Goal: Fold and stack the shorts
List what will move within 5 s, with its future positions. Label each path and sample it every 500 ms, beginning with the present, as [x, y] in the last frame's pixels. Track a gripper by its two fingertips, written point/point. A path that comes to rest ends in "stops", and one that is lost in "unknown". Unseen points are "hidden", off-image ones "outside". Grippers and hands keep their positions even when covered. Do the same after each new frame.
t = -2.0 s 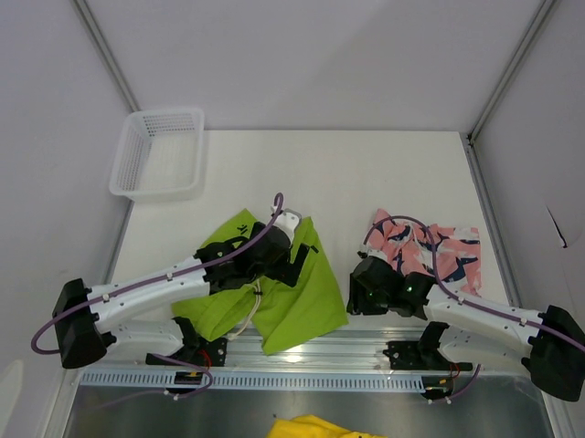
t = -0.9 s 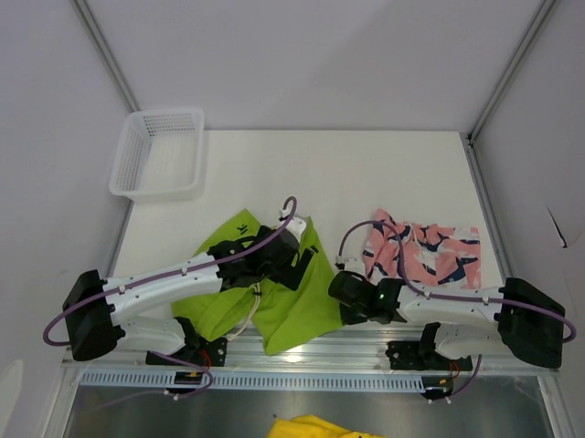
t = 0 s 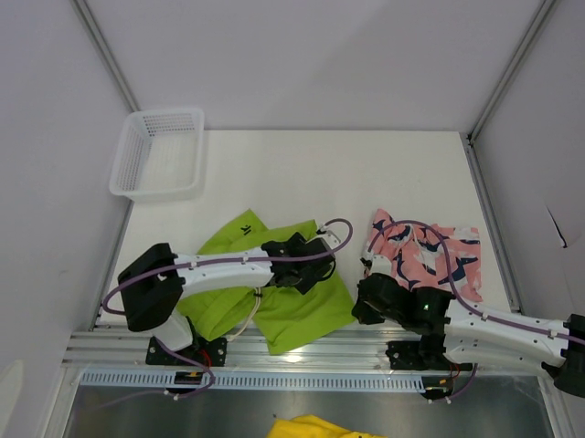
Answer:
lime green shorts: [267, 284] [267, 284] [267, 282] [267, 281] [267, 281] [267, 281] [267, 279] [268, 275] [271, 268] [267, 218] [256, 201]
robot's left gripper: [285, 260]/[303, 279] [288, 263]/[302, 282] [293, 265]/[297, 271] [279, 229]/[279, 229] [281, 241]/[295, 250] [292, 263]/[309, 280] [294, 259]/[302, 269] [302, 256]/[302, 256] [282, 220]/[282, 220] [222, 169]/[222, 169] [162, 148]/[162, 148]
robot's right gripper: [354, 312]/[354, 312] [354, 310]/[354, 310] [356, 308]/[356, 308] [359, 306]/[359, 306] [356, 293]/[356, 293] [355, 292]/[355, 292] [355, 296]/[355, 296] [355, 298]/[355, 298] [354, 296]/[354, 296] [351, 221]/[351, 221] [388, 175]/[388, 175]

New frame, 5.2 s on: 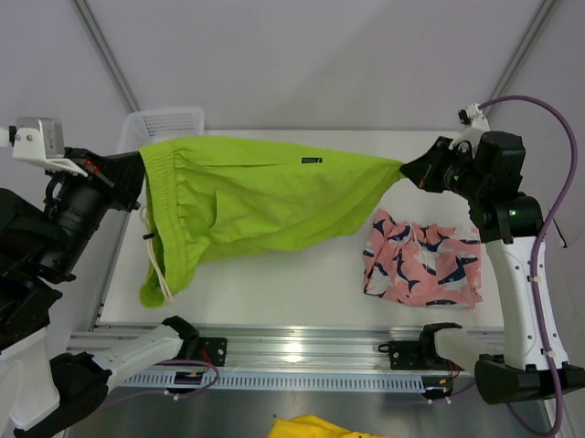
lime green shorts: [250, 202] [256, 232] [246, 239] [258, 233] [261, 207] [293, 185] [276, 227] [275, 260] [296, 263] [290, 252] [293, 234]
robot's left gripper: [149, 149]/[149, 149] [129, 190]/[129, 190] [48, 194]/[48, 194] [179, 149]/[179, 149] [180, 144]/[180, 144] [222, 109]/[222, 109] [160, 134]/[160, 134] [148, 135]/[148, 135] [243, 175]/[243, 175] [240, 164]/[240, 164] [219, 156]/[237, 140]
robot's right gripper: [403, 168]/[403, 168] [438, 187]/[438, 187] [492, 197]/[492, 197] [412, 153]/[412, 153] [420, 147]/[420, 147] [412, 136]/[412, 136] [448, 134]/[448, 134] [480, 139]/[480, 139] [385, 193]/[385, 193] [382, 186]/[382, 186] [380, 135]/[396, 150]

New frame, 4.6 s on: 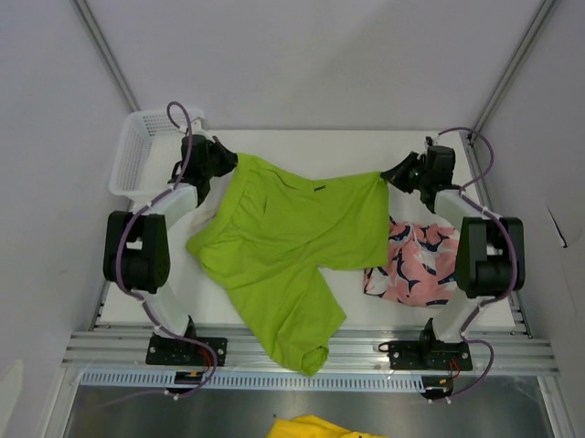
lime green shorts: [292, 246] [293, 228] [293, 228] [293, 228] [293, 228] [293, 228] [297, 228] [299, 227] [301, 226] [293, 224] [289, 225]
robot's left gripper: [238, 157]/[238, 157] [216, 155]/[235, 138] [215, 168]/[239, 155] [208, 224]/[232, 210] [208, 240]/[231, 226] [205, 245]/[228, 230] [199, 252]/[222, 235] [197, 256]/[217, 237] [201, 247]/[209, 235] [193, 237]/[193, 237] [181, 245]/[195, 226]
robot's right gripper: [383, 175]/[383, 175] [382, 135]/[398, 150] [344, 190]/[357, 194] [356, 273]/[366, 276] [352, 280]/[361, 284] [352, 274]/[352, 274] [370, 259]/[370, 259] [375, 251]/[375, 251] [377, 244]/[377, 244] [371, 238]/[374, 240] [349, 252]/[363, 255]

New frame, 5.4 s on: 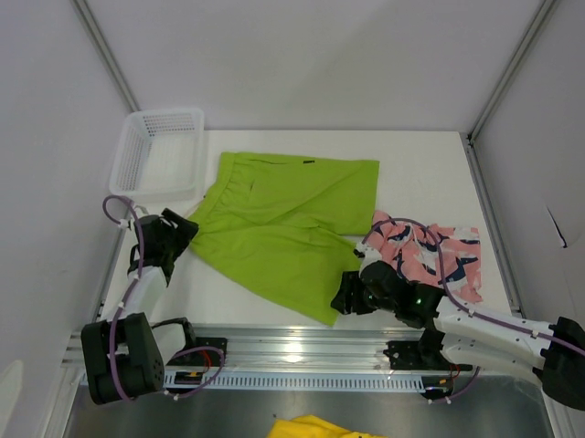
robot's left gripper: [180, 244]/[195, 225] [180, 245]/[194, 226] [180, 246]/[194, 226] [180, 246]/[194, 227] [180, 247]/[195, 228] [180, 248]/[195, 228] [181, 247]/[196, 228] [182, 247]/[196, 228] [184, 249]/[198, 231] [186, 253]/[197, 238] [190, 256]/[196, 245]
robot's right gripper: [332, 303]/[346, 301] [323, 319]/[337, 317] [320, 315]/[320, 315] [337, 286]/[337, 286] [334, 296]/[341, 297] [326, 319]/[336, 314] [321, 325]/[332, 317] [327, 321]/[327, 321] [323, 326]/[323, 326] [345, 309]/[345, 309] [351, 305]/[351, 305]

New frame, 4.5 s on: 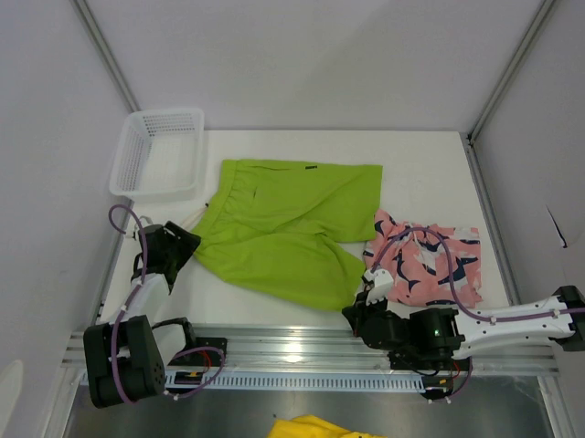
lime green shorts: [292, 227] [292, 227] [292, 227] [289, 236] [284, 246] [286, 238] [290, 227] [288, 225] [290, 220] [296, 213] [302, 207]
robot's left gripper: [186, 253]/[198, 238] [190, 257]/[197, 245] [188, 259]/[195, 247] [195, 247]/[195, 247] [177, 243]/[177, 243] [174, 240]/[174, 240] [170, 216]/[170, 216] [175, 206]/[175, 206] [188, 194]/[188, 194] [200, 180]/[200, 180] [220, 160]/[220, 160]
robot's right gripper: [344, 310]/[344, 310] [351, 305]/[351, 305] [349, 307]/[349, 307] [338, 325]/[338, 325] [319, 354]/[319, 354] [342, 292]/[342, 292] [371, 230]/[371, 230] [364, 216]/[364, 216] [374, 204]/[374, 204] [375, 192]/[375, 192] [381, 187]/[381, 187]

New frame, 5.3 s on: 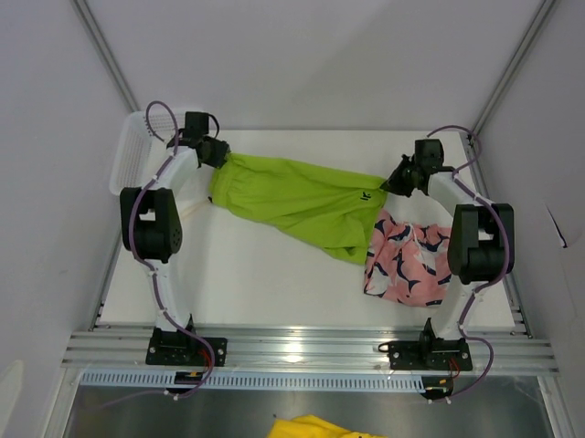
lime green shorts: [304, 203] [304, 203] [304, 203] [304, 203] [304, 203] [299, 203] [298, 203] [298, 205] [301, 211] [297, 215] [297, 215]
robot's left gripper: [225, 161]/[229, 153] [217, 159]/[230, 134] [224, 163]/[246, 144] [237, 182]/[257, 167] [238, 186]/[251, 176] [230, 189]/[244, 177] stops
robot's right gripper: [383, 187]/[383, 187] [385, 175]/[401, 188] [371, 176]/[386, 184] [376, 195]/[377, 196] [365, 188]/[380, 195] [356, 218]/[370, 223] [343, 230]/[355, 234] [344, 253]/[344, 253] [349, 271]/[349, 271] [336, 287]/[344, 286] [336, 281]/[346, 279]

